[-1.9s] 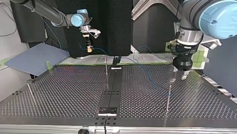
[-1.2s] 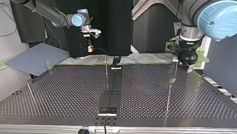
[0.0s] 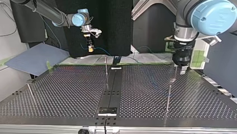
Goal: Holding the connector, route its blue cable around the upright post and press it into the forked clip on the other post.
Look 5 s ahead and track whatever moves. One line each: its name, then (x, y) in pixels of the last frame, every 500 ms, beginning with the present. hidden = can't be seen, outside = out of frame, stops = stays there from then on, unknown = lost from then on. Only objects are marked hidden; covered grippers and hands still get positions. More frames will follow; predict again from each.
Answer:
robot's left gripper: (181, 69) (166, 72) (158, 76) (155, 80) (158, 84) (159, 81) (157, 78) (157, 78) (152, 79) (152, 84) (156, 92)

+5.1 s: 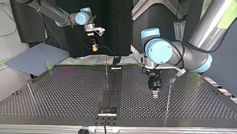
blue cable with connector: (133, 58) (133, 60) (133, 62) (132, 64) stops
robot's left gripper: (156, 94) (156, 102) (160, 113) (157, 103) (151, 94) (147, 85) (142, 78) (139, 74) (134, 69) (132, 66) (131, 63)
robot's right gripper: (96, 48) (96, 48) (96, 48) (96, 48) (97, 48) (97, 48) (97, 48) (98, 48) (98, 47) (101, 47) (101, 46)

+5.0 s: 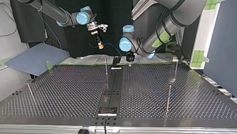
blue cable with connector: (133, 64) (133, 60) (133, 60) (133, 59) (133, 58) (133, 58) (132, 58) (132, 57) (131, 56) (129, 56) (128, 57)
robot's left gripper: (131, 63) (130, 61) (130, 58) (127, 57) (125, 58) (123, 57) (123, 57) (124, 57) (122, 54) (118, 52) (116, 55)
robot's right gripper: (101, 46) (97, 46) (95, 47) (93, 47) (93, 47) (93, 47) (93, 47) (93, 48) (90, 48) (87, 50) (84, 53)

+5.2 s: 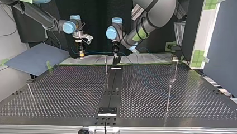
blue cable with connector: (127, 58) (127, 58) (126, 59) (126, 60) (125, 62) (125, 64) (125, 63) (125, 61) (126, 58) stops
robot's left gripper: (115, 55) (115, 56) (115, 59) (116, 59) (116, 61) (116, 65) (116, 65) (113, 61) (111, 57) (108, 54) (108, 54)
robot's right gripper: (82, 54) (81, 54) (81, 55) (80, 56) (79, 58) (77, 60) stops

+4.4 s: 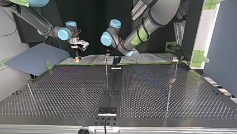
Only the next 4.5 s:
robot's left gripper: (108, 54) (108, 54) (108, 53) (105, 50) (109, 49) (113, 46) (118, 41) (124, 38) (129, 35) (134, 31)

